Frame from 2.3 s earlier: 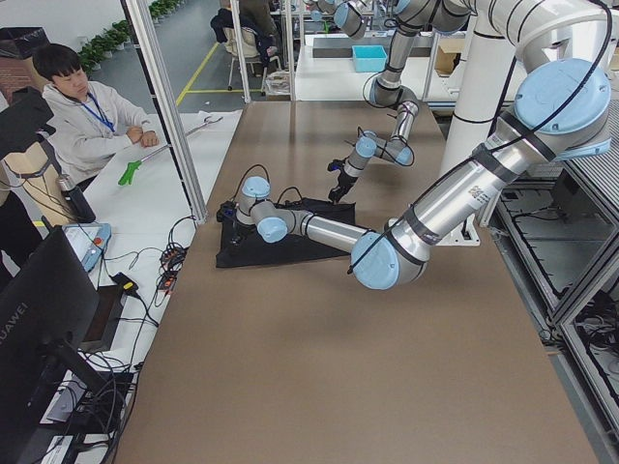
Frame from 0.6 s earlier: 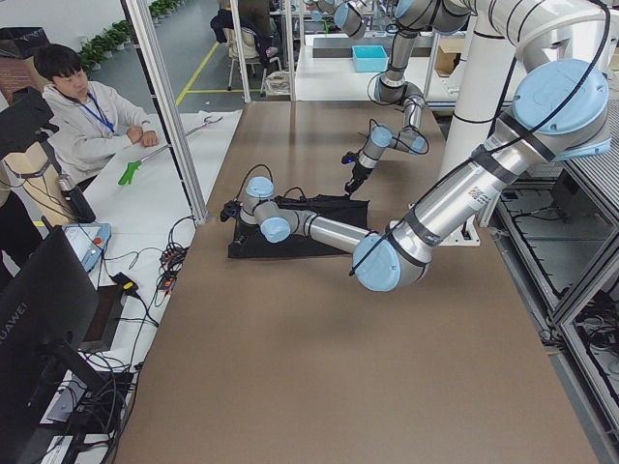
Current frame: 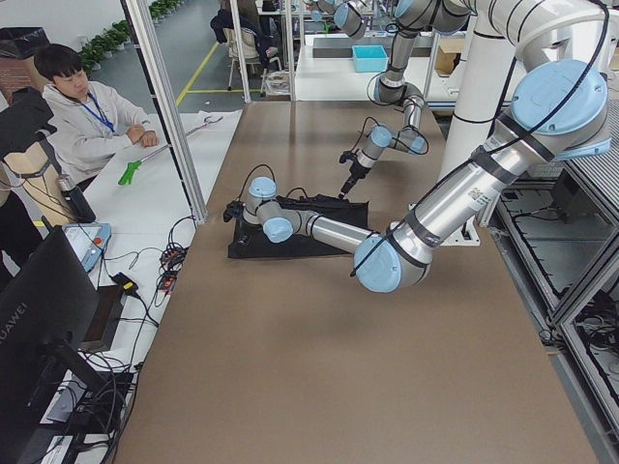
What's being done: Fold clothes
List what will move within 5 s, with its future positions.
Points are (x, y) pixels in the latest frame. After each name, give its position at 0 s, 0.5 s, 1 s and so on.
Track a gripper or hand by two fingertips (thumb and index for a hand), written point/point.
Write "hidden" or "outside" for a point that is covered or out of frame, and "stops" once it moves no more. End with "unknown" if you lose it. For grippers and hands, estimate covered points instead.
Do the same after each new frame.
right gripper: (339, 197)/(341, 199) (330, 200)/(333, 201) (322, 202)/(324, 203) (314, 203)/(317, 204) (310, 196)/(314, 196) (311, 192)/(316, 192) (328, 197)/(334, 197) (344, 202)/(351, 202) (348, 202)/(355, 202) (353, 202)/(359, 202) (354, 201)/(358, 201)

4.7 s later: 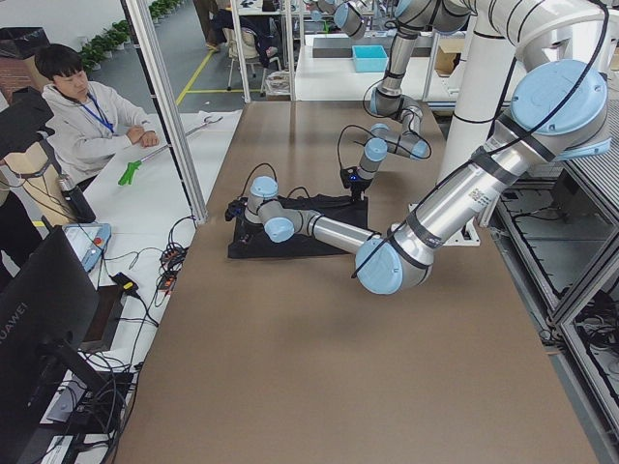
right gripper: (354, 202)/(358, 202) (354, 200)/(358, 200) (354, 198)/(359, 197) (354, 195)/(360, 195) (339, 198)/(346, 197) (326, 197)/(333, 196) (314, 195)/(321, 194) (302, 193)/(309, 192) (292, 196)/(298, 195) (284, 200)/(288, 200) (281, 199)/(285, 199)

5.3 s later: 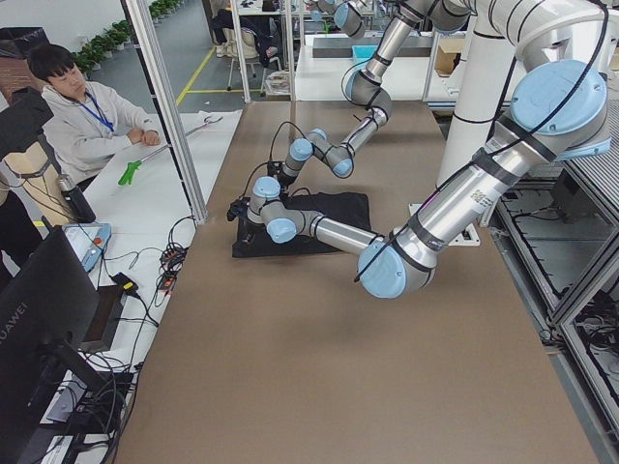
left gripper: (246, 245)/(247, 241) (250, 244)/(251, 240) (254, 243)/(255, 239) (263, 245)/(264, 240) (300, 260)/(301, 255) (306, 258)/(307, 253) (310, 255)/(311, 251) (306, 255)/(307, 252) (302, 255)/(303, 252) (316, 255)/(317, 251) (332, 255)/(332, 250)
right gripper: (279, 199)/(282, 199) (281, 195)/(285, 195) (283, 191)/(287, 192) (287, 187)/(291, 187) (299, 180)/(302, 181) (299, 180)/(303, 181) (300, 181)/(304, 182) (301, 182)/(305, 183) (302, 183)/(306, 184) (308, 185)/(312, 186) (314, 187)/(318, 188)

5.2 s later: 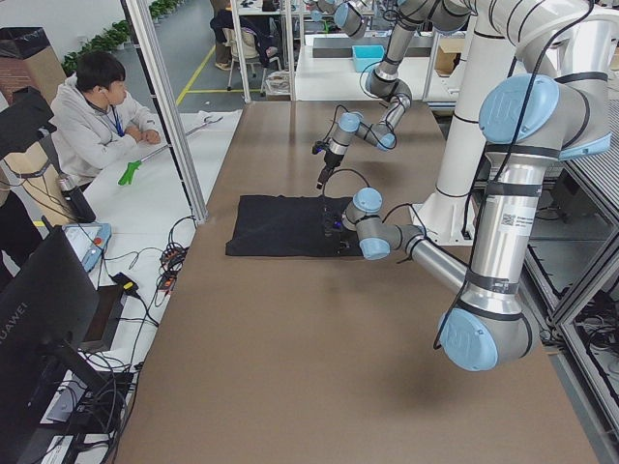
left gripper: (339, 255)/(339, 249) (356, 260)/(355, 254) (371, 264)/(370, 259) (372, 261)/(371, 256) (372, 258)/(371, 253) (372, 255)/(371, 250) (370, 253)/(370, 249) stops
right gripper: (317, 188)/(321, 189) (320, 189)/(324, 190) (322, 189)/(326, 191) (322, 190)/(326, 192) (323, 190)/(327, 192) (323, 190)/(327, 192) (324, 191)/(328, 193) (326, 192)/(330, 194) (334, 194)/(338, 196) (340, 196)/(344, 198) (341, 197)/(345, 199)
hand on the left: (138, 129)/(140, 138) (126, 111)/(130, 115) (114, 96)/(119, 94) (108, 102)/(113, 100) (103, 107)/(106, 105) (97, 112)/(100, 110) (93, 107)/(96, 104) (90, 102)/(94, 100) (92, 101)/(95, 99) (95, 102)/(99, 101) (105, 108)/(111, 109)
hand on the right: (144, 136)/(150, 143) (144, 137)/(149, 144) (143, 137)/(146, 144) (129, 135)/(131, 142) (116, 133)/(115, 139) (102, 130)/(100, 137) (100, 125)/(98, 133) (99, 121)/(96, 128) (101, 119)/(99, 126) (105, 119)/(103, 125) (114, 124)/(112, 131)

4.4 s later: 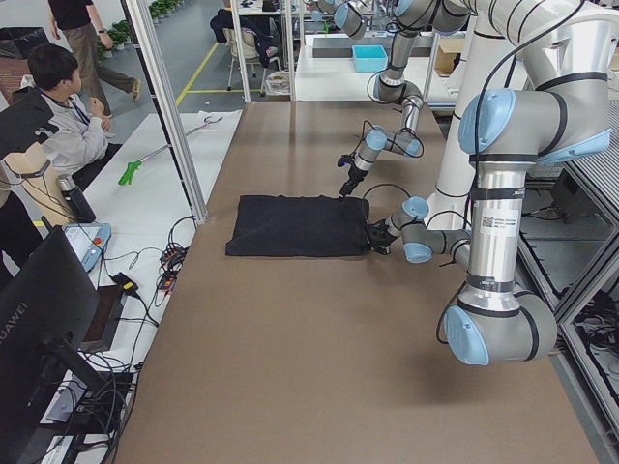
black garment: (301, 226) (301, 226) (301, 226) (300, 226) (300, 226) (300, 226) (314, 218) (326, 211) (315, 210) (304, 208) (299, 207)
left gripper: (368, 251)/(368, 248) (368, 251)/(368, 248) (368, 251)/(368, 248) (368, 250)/(368, 247) (367, 249)/(367, 246) (367, 248)/(367, 245) (372, 230)/(372, 227) (371, 213)/(371, 210) (332, 200)/(332, 197) (292, 187)/(293, 184) (279, 199)/(280, 196)
right gripper: (339, 196)/(344, 198) (341, 197)/(345, 199) (341, 198)/(345, 200) (341, 198)/(344, 199) (341, 198)/(343, 199) (341, 197)/(343, 198) (355, 182)/(357, 183) (365, 169)/(367, 170) (344, 167)/(345, 168) (322, 164)/(324, 165) (306, 171)/(308, 172)
hand on the left: (93, 101)/(96, 99) (103, 107)/(108, 107) (113, 113)/(120, 116) (124, 120)/(130, 125) (135, 128)/(139, 135) (146, 135)/(149, 144) stops
hand on the right: (103, 118)/(101, 124) (112, 123)/(110, 130) (120, 127)/(118, 134) (123, 118)/(123, 120) (126, 110)/(128, 107) (129, 101)/(132, 94) (125, 94)/(129, 84) (122, 87)/(126, 76) (121, 88)/(125, 77) stops

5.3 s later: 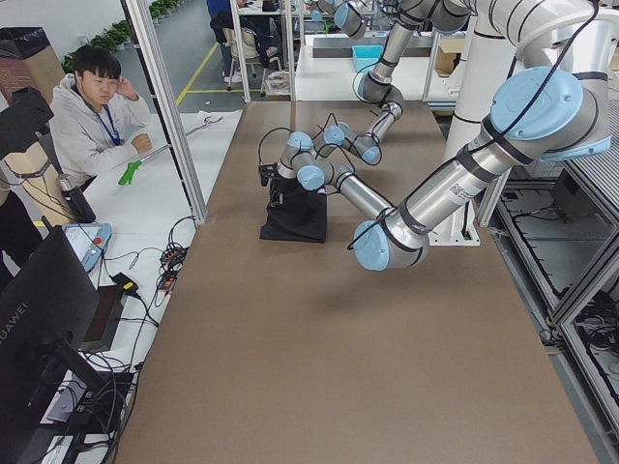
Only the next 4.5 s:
green-handled reacher tool: (166, 148) (166, 148) (166, 148) (166, 148) (166, 148) (166, 148) (163, 138) (159, 129) (158, 122) (160, 119)
left gripper: (271, 208)/(272, 205) (270, 212)/(271, 208) (270, 216)/(271, 211) (273, 220)/(274, 215) (274, 224)/(275, 219) (275, 227)/(276, 223) (278, 229)/(279, 225) (281, 232)/(282, 226) (281, 250)/(283, 245) (278, 291)/(281, 287)
right gripper: (296, 176)/(298, 177) (290, 175)/(293, 177) (287, 177)/(291, 179) (293, 181)/(296, 183) (288, 181)/(292, 183) (283, 181)/(287, 183) (275, 183)/(279, 185) (266, 185)/(270, 187) (268, 175)/(273, 177) (286, 150)/(291, 150)
hand on the left: (146, 135)/(150, 144) (146, 135)/(150, 144) (146, 135)/(150, 144) (146, 135)/(150, 144) (132, 140)/(135, 147) (117, 146)/(120, 151) (114, 148)/(118, 153) (111, 150)/(115, 155) (111, 148)/(116, 153) (114, 141)/(120, 146)
hand on the right: (117, 89)/(120, 79) (121, 88)/(123, 79) (123, 87)/(123, 78) (120, 83)/(118, 76) (121, 81)/(119, 74) (122, 80)/(120, 72) (122, 87)/(122, 79) (123, 94)/(124, 87) (122, 99)/(124, 91) (119, 101)/(121, 93)

